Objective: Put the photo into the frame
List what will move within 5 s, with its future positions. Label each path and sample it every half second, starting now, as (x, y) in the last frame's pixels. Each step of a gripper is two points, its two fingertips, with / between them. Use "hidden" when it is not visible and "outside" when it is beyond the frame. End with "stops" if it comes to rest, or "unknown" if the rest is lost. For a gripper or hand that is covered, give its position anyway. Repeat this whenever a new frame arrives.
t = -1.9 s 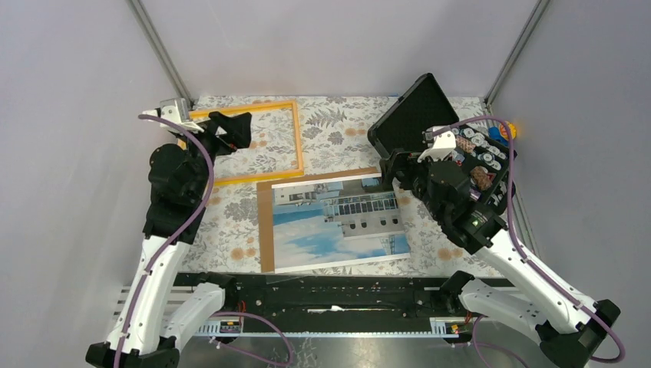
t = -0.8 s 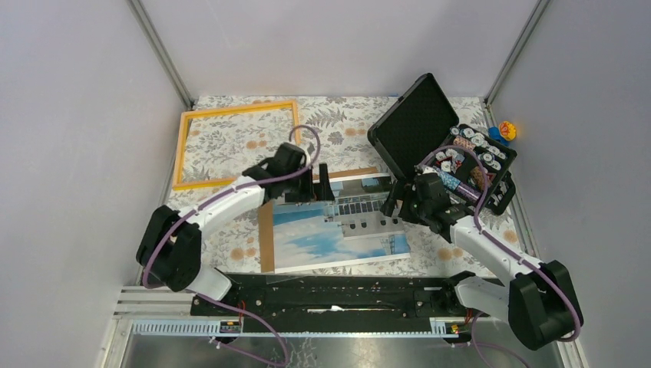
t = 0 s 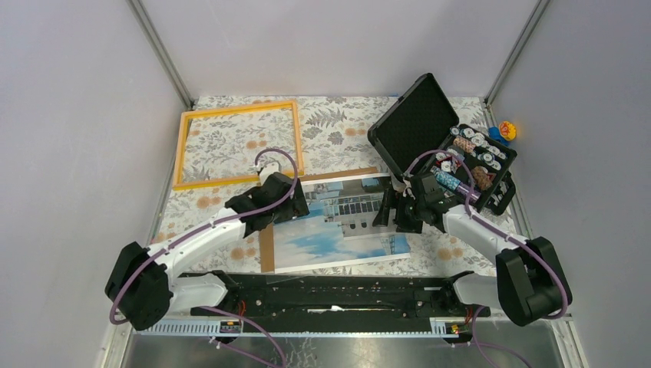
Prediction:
robot's left gripper: (278, 215)/(306, 207) (278, 224)/(305, 217) (292, 217)/(318, 211) (274, 222)/(302, 215) (247, 217)/(270, 201) (256, 206)/(276, 190) (262, 201)/(283, 185) (271, 200)/(294, 187) (277, 246)/(305, 237) (271, 270)/(298, 258) (278, 275)/(304, 263)
robot's right gripper: (374, 224)/(396, 229) (383, 235)/(407, 244) (381, 231)/(404, 240) (373, 224)/(394, 231) (370, 222)/(391, 229) (368, 221)/(389, 227) (366, 218)/(387, 224) stops

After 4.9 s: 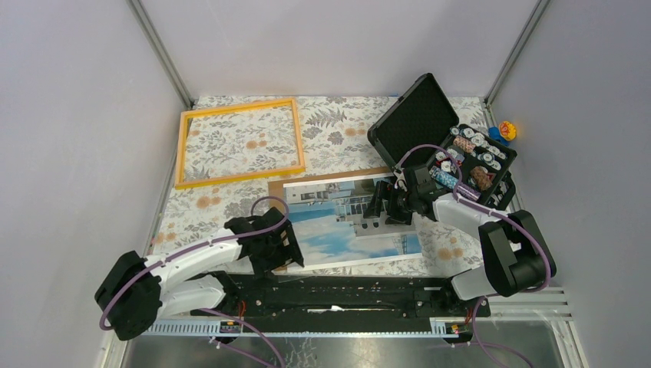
robot's left gripper: (275, 277)/(302, 265) (279, 277)/(306, 265) (281, 274)/(306, 261) (283, 266)/(306, 252) (284, 257)/(302, 244) (289, 247)/(297, 242) (292, 245)/(292, 245) (289, 220)/(289, 220) (249, 189)/(249, 189) (221, 195)/(227, 192) (205, 189)/(231, 175)
robot's right gripper: (365, 216)/(385, 221) (364, 215)/(385, 221) (364, 214)/(385, 219) (364, 213)/(385, 218) (364, 213)/(385, 218) (364, 213)/(385, 218) (366, 214)/(387, 219) (368, 214)/(390, 218) (360, 212)/(382, 215) (348, 204)/(369, 208) (342, 193)/(361, 203)

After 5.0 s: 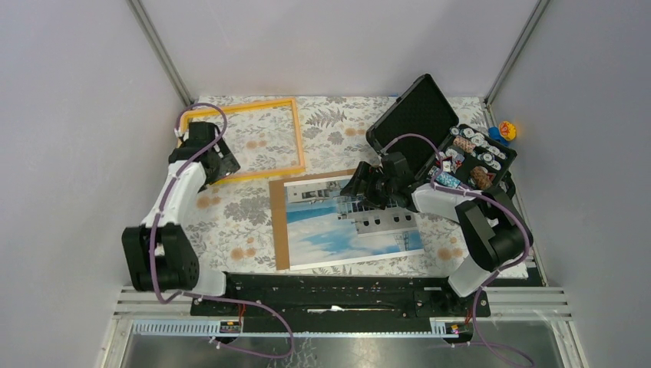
robot's left gripper: (207, 187)/(232, 172) (264, 155)/(291, 146) (266, 143)/(295, 136) (260, 143)/(289, 136) (259, 144)/(288, 137) (259, 144)/(288, 137) (262, 142)/(291, 135) (261, 141)/(290, 135) (313, 109)/(341, 104) (319, 120)/(349, 122) (307, 117)/(338, 118)
robot's right gripper: (342, 192)/(361, 202) (340, 187)/(356, 196) (335, 181)/(350, 190) (326, 181)/(341, 190) (311, 176)/(327, 186) (313, 179)/(330, 188) (305, 172)/(319, 182) (304, 169)/(305, 170) (300, 165)/(300, 165) (296, 157)/(296, 157) (294, 153)/(294, 153)

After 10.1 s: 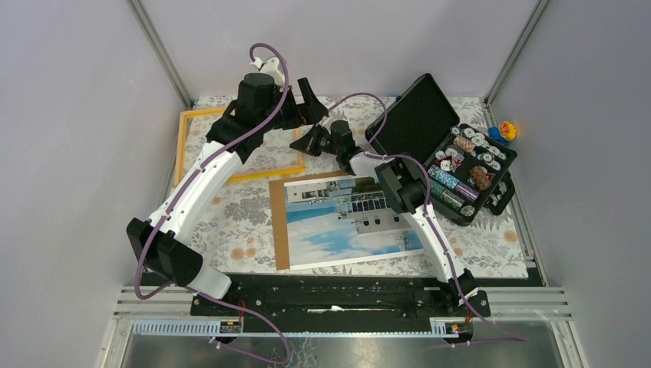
robot's right gripper: (291, 146)/(291, 146) (290, 144)/(290, 144) (287, 142)/(287, 142) (287, 143)/(287, 143) (289, 146)/(289, 146) (289, 146)/(289, 146) (290, 143)/(293, 146) (291, 141)/(300, 146) (302, 147)/(313, 151) stops

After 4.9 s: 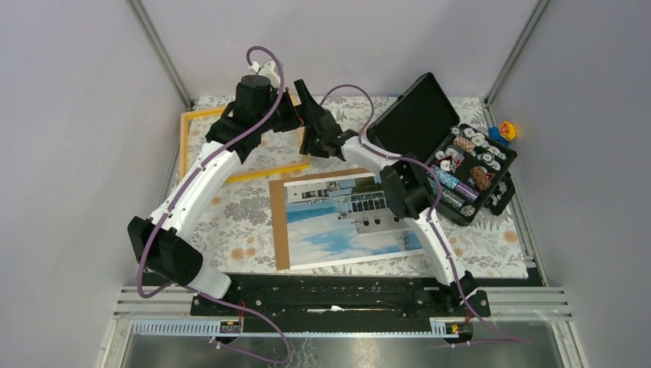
yellow picture frame: (242, 141) (246, 141) (255, 140) stops
robot's left gripper: (298, 118)/(324, 111) (292, 115)/(318, 106) (290, 114)/(316, 106) (285, 113)/(311, 105) (275, 110)/(303, 101) (303, 163)/(332, 160) (313, 213)/(341, 212) (307, 228)/(334, 225) stops
robot's right gripper: (301, 152)/(313, 154) (307, 153)/(314, 154) (317, 157)/(321, 158) (314, 155)/(332, 157) (370, 182)/(392, 182) (402, 207)/(424, 215) (404, 209)/(424, 219) (400, 206)/(417, 216) (395, 207)/(410, 217) (391, 209)/(403, 219) (395, 225)/(408, 236)

